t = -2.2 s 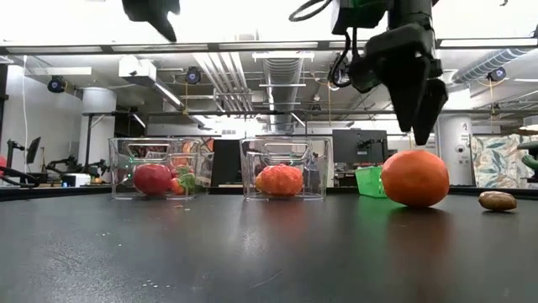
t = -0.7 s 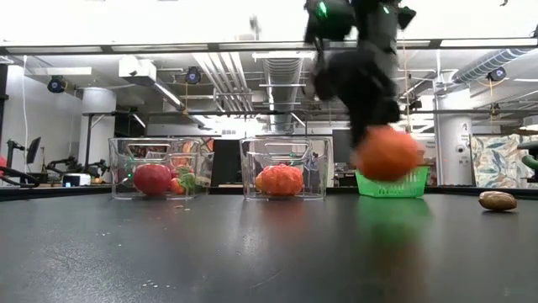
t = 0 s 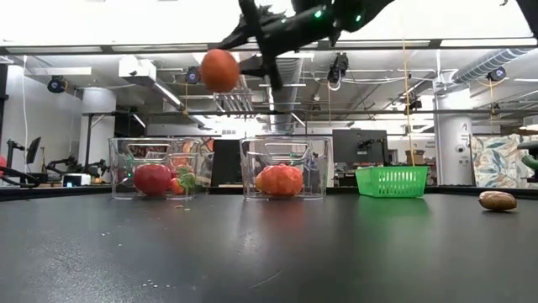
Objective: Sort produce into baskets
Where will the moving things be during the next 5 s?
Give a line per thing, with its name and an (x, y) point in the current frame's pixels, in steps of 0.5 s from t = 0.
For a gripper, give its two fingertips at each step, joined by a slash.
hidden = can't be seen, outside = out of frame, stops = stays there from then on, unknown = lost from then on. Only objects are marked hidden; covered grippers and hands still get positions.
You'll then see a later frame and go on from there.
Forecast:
large orange: (219, 71) (183, 86) (178, 115) (175, 145) (172, 174) stops
brown pecan nut: (498, 201) (498, 201) (498, 201) (498, 201) (498, 201) (498, 201) (498, 201) (498, 201) (499, 201) (491, 197) (416, 148)
left gripper: outside outside outside outside outside (171, 3)/(178, 0) outside (195, 6)/(202, 0) (197, 5)/(204, 0) stops
right gripper: (216, 51)/(231, 69) (180, 66)/(198, 88) (198, 68)/(216, 87) (221, 68)/(237, 85) (243, 68)/(258, 83) (337, 56)/(354, 75) (445, 92)/(473, 102) (475, 165)/(504, 168) (487, 201)/(508, 200) (482, 205)/(498, 202) (408, 152)/(421, 151)

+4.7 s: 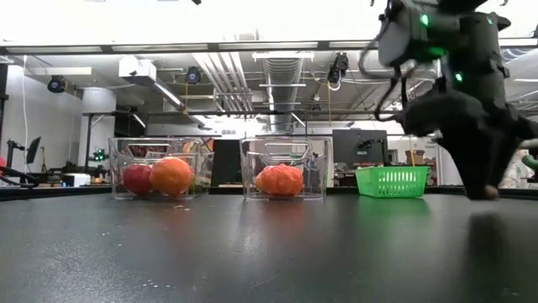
brown pecan nut: (484, 193) (356, 109) (382, 135) hidden hidden hidden hidden hidden hidden hidden hidden
red bell pepper: (533, 163) (533, 163) (533, 163) (533, 163) (533, 163) (533, 163) (533, 163) (533, 163) (533, 163) (530, 165) (487, 142)
left gripper: (199, 4)/(206, 0) (199, 4)/(206, 0) (199, 4)/(206, 0) (199, 4)/(206, 0) (199, 4)/(206, 0) outside outside (215, 3)/(222, 0) (215, 7)/(222, 0) outside outside
right gripper: (476, 199)/(490, 196) (348, 111)/(361, 111) (376, 137)/(388, 137) (372, 130)/(388, 134) (356, 108)/(377, 117) (403, 64)/(427, 91) outside outside outside outside (496, 128)/(501, 141)

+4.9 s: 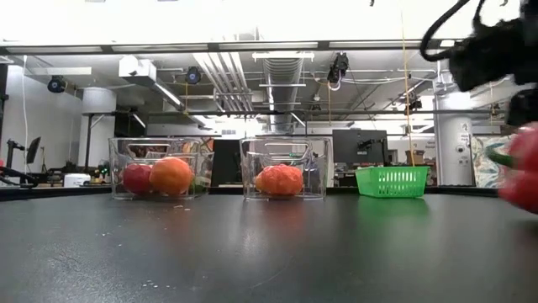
red bell pepper: (525, 168) (333, 38) hidden hidden (290, 88) (292, 110) (296, 145) (296, 155) (296, 172) (295, 174) (298, 178)
left gripper: outside outside outside outside (161, 5)/(175, 0) (170, 14)/(183, 1) (185, 28)/(198, 2) (185, 28)/(197, 1) (176, 35)/(189, 7) (167, 45)/(181, 17) (177, 46)/(191, 20)
right gripper: (536, 156)/(536, 164) (330, 15)/(351, 47) outside outside (280, 79)/(306, 93) (282, 101)/(308, 111) (285, 138)/(312, 142) (284, 137)/(311, 143) (289, 121)/(316, 129) (317, 74)/(343, 89) (363, 17)/(392, 44)

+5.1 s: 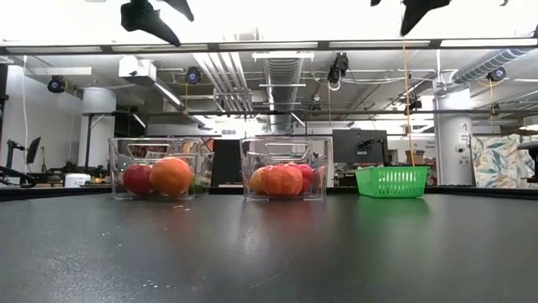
left gripper: (179, 46)/(192, 21) (195, 59)/(207, 39) (198, 60)/(210, 42) (198, 60)/(209, 42) (198, 60)/(209, 42) (198, 60)/(209, 42) (198, 60)/(210, 41) (193, 63)/(207, 40) (181, 69)/(197, 46) (118, 60)/(142, 25) outside
right gripper: (372, 5)/(402, 35) outside outside outside outside outside outside (372, 123)/(386, 124) (374, 145)/(388, 145) (371, 153)/(391, 153) (367, 151)/(389, 152)

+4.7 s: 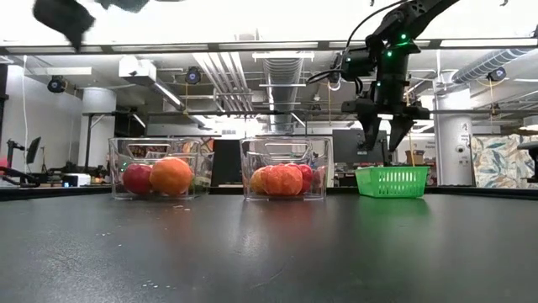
yellow lemon: hidden hidden hidden hidden hidden (4, 66) (135, 52) (173, 105) (175, 137) (177, 157) hidden
left gripper: (78, 52)/(108, 8) outside outside outside outside (0, 63)/(8, 52) (124, 56)/(158, 46) (165, 103)/(187, 103) (166, 132)/(187, 130) (171, 134)/(191, 128) (182, 95)/(199, 83)
right gripper: (369, 151)/(391, 152) (365, 150)/(387, 152) (361, 148)/(383, 152) (358, 147)/(380, 152) (357, 147)/(379, 152) (356, 146)/(378, 152) (354, 127)/(377, 136) (355, 92)/(376, 107) (353, 79)/(376, 96) (385, 70)/(411, 89) (465, 66)/(498, 87)

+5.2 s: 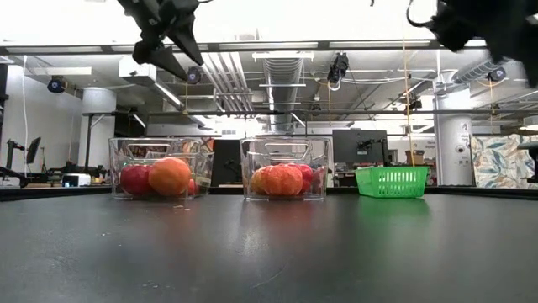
small dark purple produce: hidden hidden hidden hidden (396, 129) (382, 130) hidden hidden hidden hidden hidden
left gripper: (187, 80)/(203, 65) (188, 76)/(204, 59) (192, 77)/(208, 61) (192, 77)/(209, 60) (200, 68)/(216, 46) (201, 60)/(218, 33) (198, 59)/(215, 32) (197, 60)/(213, 34) stops
right gripper: (498, 64)/(533, 87) outside outside outside (384, 127)/(400, 129) (373, 128)/(387, 129) (358, 114)/(372, 120) (347, 88)/(363, 104) (403, 47)/(422, 80) outside outside

